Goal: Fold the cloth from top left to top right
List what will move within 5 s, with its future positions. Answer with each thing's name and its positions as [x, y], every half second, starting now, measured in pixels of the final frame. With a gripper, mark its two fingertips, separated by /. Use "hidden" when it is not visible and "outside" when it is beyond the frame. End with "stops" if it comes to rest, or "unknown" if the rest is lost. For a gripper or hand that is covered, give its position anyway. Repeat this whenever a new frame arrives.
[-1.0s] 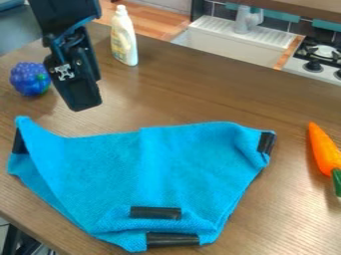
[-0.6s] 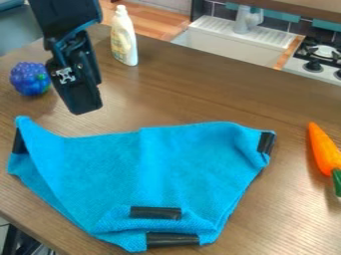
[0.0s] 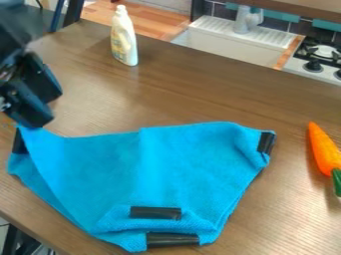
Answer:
blue cloth with black tape: [141, 176] [141, 176] [141, 176] [141, 176] [141, 176] [141, 176] [141, 176] [112, 167] [108, 161] [124, 159] [148, 156]
black robot gripper: [42, 123]/[53, 97] [4, 127]/[18, 95] outside [0, 152]/[10, 126] [21, 151]/[29, 121] [30, 160]/[39, 132] [37, 156]/[40, 150] [8, 123]/[11, 119] [45, 107]/[48, 102] [106, 90]/[107, 86] [165, 81]/[162, 80]

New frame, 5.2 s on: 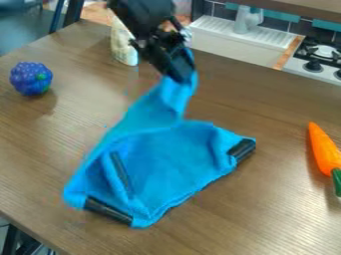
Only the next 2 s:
blue cloth with black tape: [157, 154] [177, 158] [197, 161] [200, 163] [198, 164]
black robot gripper: [187, 79]/[182, 79] [226, 102]/[214, 101] [264, 126]/[247, 123] [273, 151]/[235, 142] [278, 122]/[242, 110]

